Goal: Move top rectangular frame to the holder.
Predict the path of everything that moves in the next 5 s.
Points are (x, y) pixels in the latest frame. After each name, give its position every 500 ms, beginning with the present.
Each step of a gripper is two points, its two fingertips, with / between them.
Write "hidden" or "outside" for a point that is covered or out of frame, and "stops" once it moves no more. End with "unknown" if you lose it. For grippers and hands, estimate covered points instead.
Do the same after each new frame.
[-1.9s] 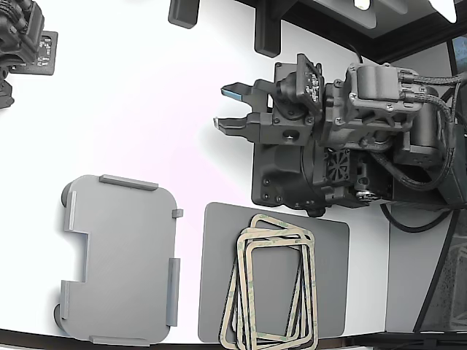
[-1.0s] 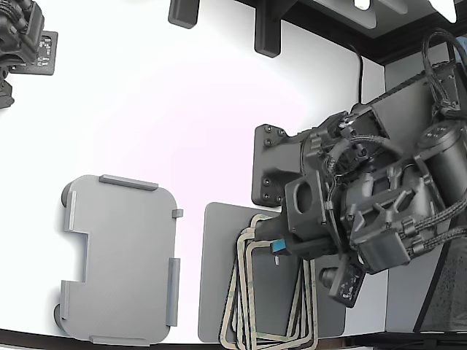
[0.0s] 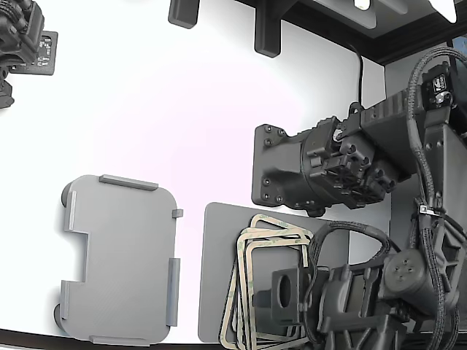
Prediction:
beige rectangular frame: (282, 297) (282, 297) (282, 297) (282, 297) (282, 297) (282, 297) (286, 299) (290, 301) (293, 310) (274, 317) (208, 296)
right gripper: (266, 309)/(253, 300) (262, 328)/(249, 321) (258, 347)/(245, 343) (259, 345)/(247, 341) (257, 344)/(246, 340) (253, 342)/(245, 339) (254, 340)/(248, 337) (255, 338)/(252, 336) (255, 333)/(252, 331) (244, 297)/(240, 298) (211, 241)/(208, 246)

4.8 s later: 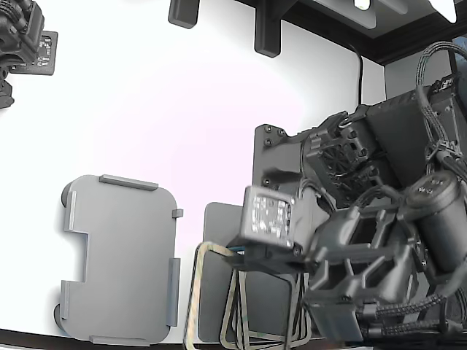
beige rectangular frame: (241, 312) (158, 271) (122, 260) (117, 268) (121, 264) (124, 261) (124, 261) (125, 261) (125, 261) (122, 261) (121, 261)
right gripper: (229, 250)/(225, 257) (184, 228)/(181, 231) (164, 226)/(161, 227) (160, 237)/(157, 239) (163, 234)/(160, 236) (165, 232)/(162, 234) (165, 231)/(162, 233) (165, 231)/(162, 233) (166, 231)/(163, 233) (166, 233)/(152, 229) (169, 181)/(151, 197)

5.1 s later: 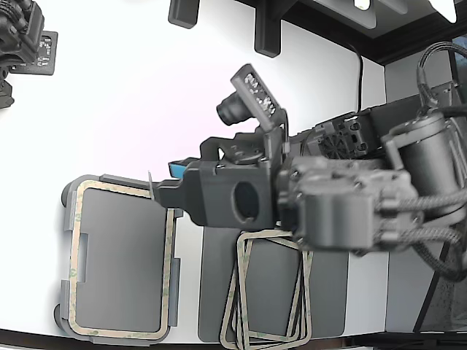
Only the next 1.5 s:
right gripper: (169, 168)/(152, 190) (207, 101)/(198, 133) (220, 88)/(215, 123) (221, 89)/(214, 122)

